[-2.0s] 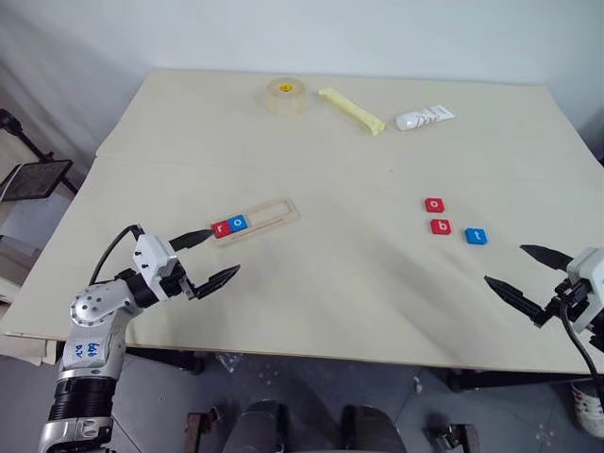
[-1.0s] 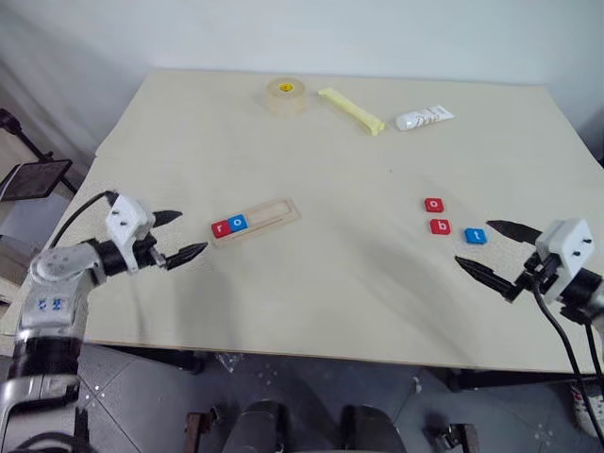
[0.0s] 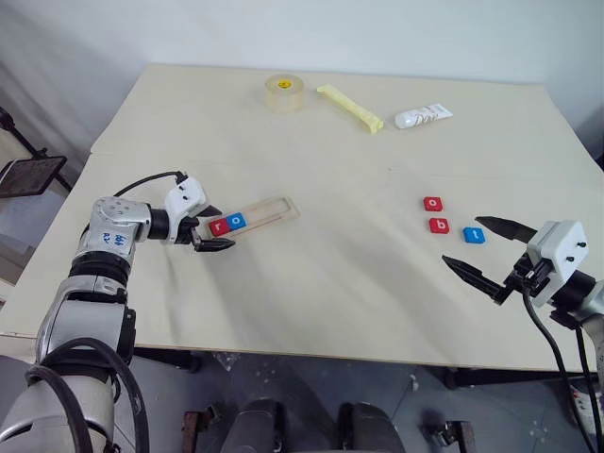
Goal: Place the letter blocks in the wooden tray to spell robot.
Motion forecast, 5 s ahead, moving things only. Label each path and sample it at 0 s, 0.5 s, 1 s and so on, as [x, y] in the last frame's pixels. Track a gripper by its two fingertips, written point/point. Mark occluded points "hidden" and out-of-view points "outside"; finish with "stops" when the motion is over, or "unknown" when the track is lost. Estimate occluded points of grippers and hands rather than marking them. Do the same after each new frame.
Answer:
wooden tray: [253, 220] [277, 225] [308, 231] [344, 243] [363, 264] [377, 280] [379, 280] [380, 281] [377, 279] stops
red letter r block: [219, 226] [243, 229] [274, 232] [308, 241] [326, 259] [340, 273] [341, 273] [342, 274] [340, 273] stops
blue letter o block: [236, 221] [261, 225] [294, 229] [327, 240] [346, 259] [361, 275] [361, 275] [363, 275] [359, 275] stops
left gripper: [223, 212]/[236, 243] [248, 216]/[258, 246] [281, 219]/[286, 250] [315, 227]/[319, 260] [334, 246]/[337, 278] [346, 245]/[351, 282] [299, 226]/[307, 266] [269, 225]/[278, 266] [278, 244]/[280, 289] [283, 245]/[285, 292] [286, 247]/[291, 295]
right gripper: [475, 218]/[442, 255] [474, 220]/[440, 256] [471, 220]/[439, 256] [479, 234]/[446, 270] [496, 253]/[463, 288] [508, 268]/[476, 303] [510, 250]/[472, 272] [511, 236]/[469, 251] [506, 239]/[467, 257] [492, 235]/[453, 250] [455, 220]/[416, 226]

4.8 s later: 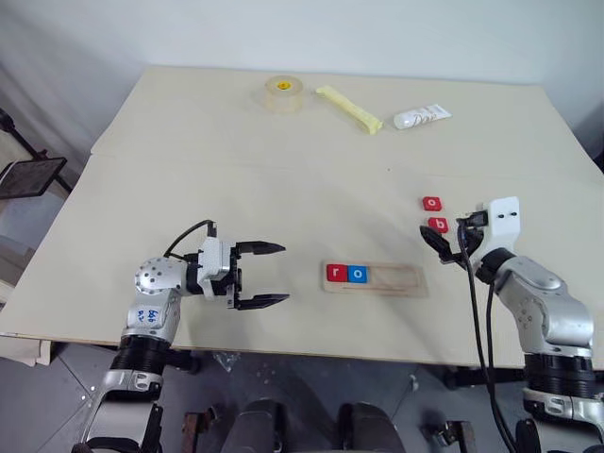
red letter b block: [438, 225] [435, 224] [428, 224] [444, 254] [453, 276] [449, 278] [449, 277] [439, 274] [415, 266] [391, 265] [380, 271]
left gripper: [286, 248]/[290, 295] [286, 246]/[293, 293] [286, 244]/[292, 292] [283, 245]/[286, 292] [281, 246]/[283, 292] [281, 250]/[281, 298] [281, 261]/[281, 310] [283, 265]/[285, 315] [289, 254]/[293, 304] [293, 250]/[297, 299] [293, 252]/[298, 301]
right gripper: [459, 219]/[420, 226] [450, 222]/[411, 227] [438, 223]/[419, 225] [453, 255]/[433, 255] [466, 278]/[437, 275] [472, 266]/[443, 286] [463, 262]/[450, 299] [442, 263]/[438, 293] [418, 256]/[416, 280] [394, 254]/[393, 275] [382, 259]/[382, 282]

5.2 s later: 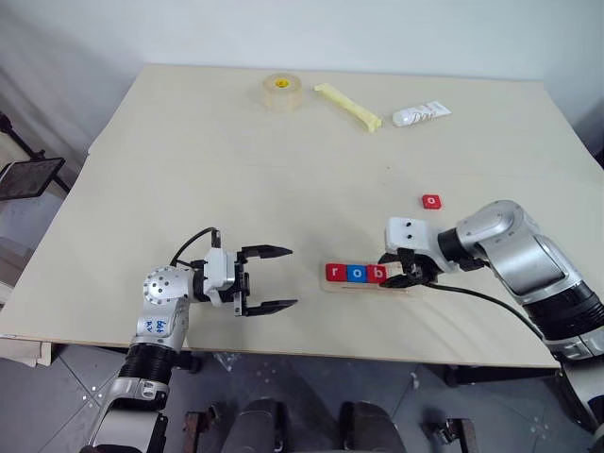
red letter o block: [431, 201] [433, 202] [438, 204] [436, 203] [436, 203] [430, 201] [430, 201] [436, 205] [461, 225] [461, 248] [462, 271]
right gripper: [377, 261]/[378, 285] [385, 257]/[385, 296] [498, 231]/[467, 258] [521, 256]/[486, 276] [515, 240]/[479, 259] [476, 194]/[440, 211] [443, 193]/[412, 200] [445, 201]/[425, 202] [471, 221]/[449, 223] [477, 238]/[446, 245] [483, 254]/[443, 267]

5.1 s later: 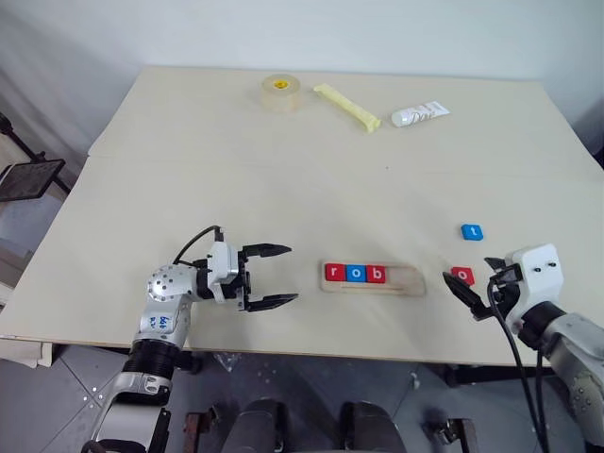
red letter o block: [462, 276] [464, 277] [463, 276] [460, 270] [438, 267] [420, 271] [402, 275] [400, 272] [399, 269] [398, 268] [394, 262]
left gripper: [292, 249]/[298, 294] [299, 254]/[302, 303] [299, 260]/[302, 310] [301, 258]/[303, 308] [301, 256]/[305, 305] stops
right gripper: [484, 258]/[443, 272] [464, 261]/[453, 299] [462, 260]/[459, 298] [462, 261]/[458, 280] [439, 257]/[436, 277] [420, 261]/[419, 281] [401, 264]/[401, 285] [405, 257]/[402, 286] [411, 254]/[406, 284] [406, 274]/[404, 279] [401, 268]/[399, 272]

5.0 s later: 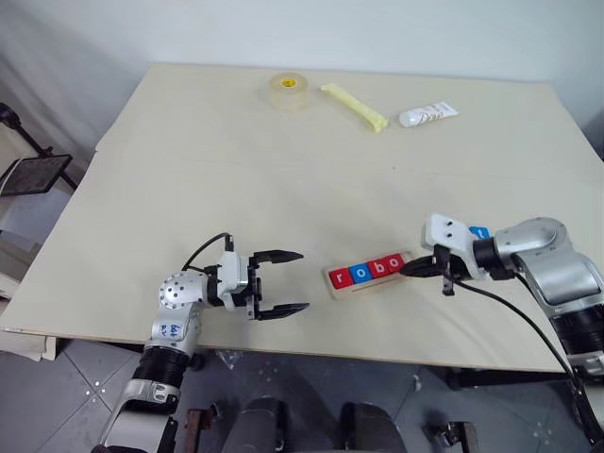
red letter r block: [341, 278] [341, 278] [337, 271] [336, 266] stops
blue letter t block: [479, 234] hidden hidden hidden hidden [477, 234] [477, 234] [478, 234] [477, 241] [476, 252] [469, 268]
left gripper: [304, 256]/[310, 304] [304, 256]/[310, 304] [304, 255]/[310, 303] [304, 254]/[309, 302] [303, 253]/[307, 301] [301, 254]/[302, 301] [299, 254]/[300, 301] [296, 257]/[296, 303] [296, 257]/[297, 303] [297, 256]/[297, 303] [301, 252]/[301, 298]
right gripper: [401, 268]/[399, 272] [395, 239]/[395, 243] [396, 244]/[396, 248] [401, 247]/[401, 251] [425, 237]/[420, 244] [488, 236]/[462, 257] [501, 232]/[468, 245] [505, 229]/[466, 233] [494, 237]/[466, 239] [485, 249]/[464, 249] [483, 266]/[452, 263]

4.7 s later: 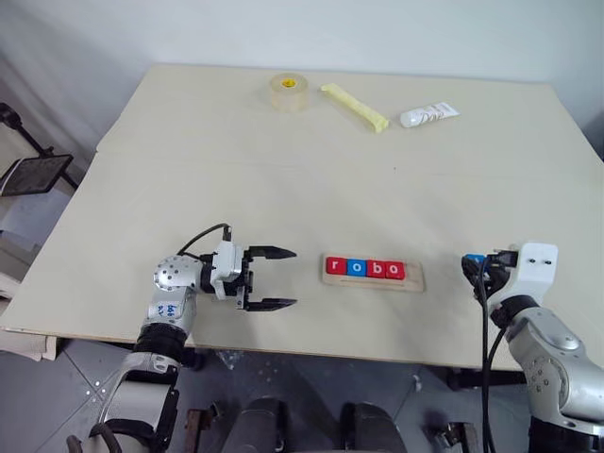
blue letter t block: [475, 261] [465, 272] [462, 270] [466, 272] [465, 270] [464, 268] [450, 265] [430, 266] [413, 268] [409, 271] [407, 268]
left gripper: [297, 255]/[297, 301] [304, 250]/[303, 296] [309, 252]/[308, 298] [307, 252]/[307, 298] [304, 252]/[305, 299] [302, 252]/[303, 299] [302, 250]/[304, 297] [302, 249]/[305, 295] stops
right gripper: [484, 259]/[462, 258] [482, 271]/[444, 266] [499, 260]/[468, 291] [462, 256]/[455, 293] [463, 257]/[457, 286] [465, 257]/[459, 279] [451, 255]/[446, 274] [431, 256]/[427, 276] [413, 258]/[410, 278] [407, 260]/[405, 280] [403, 254]/[401, 285]

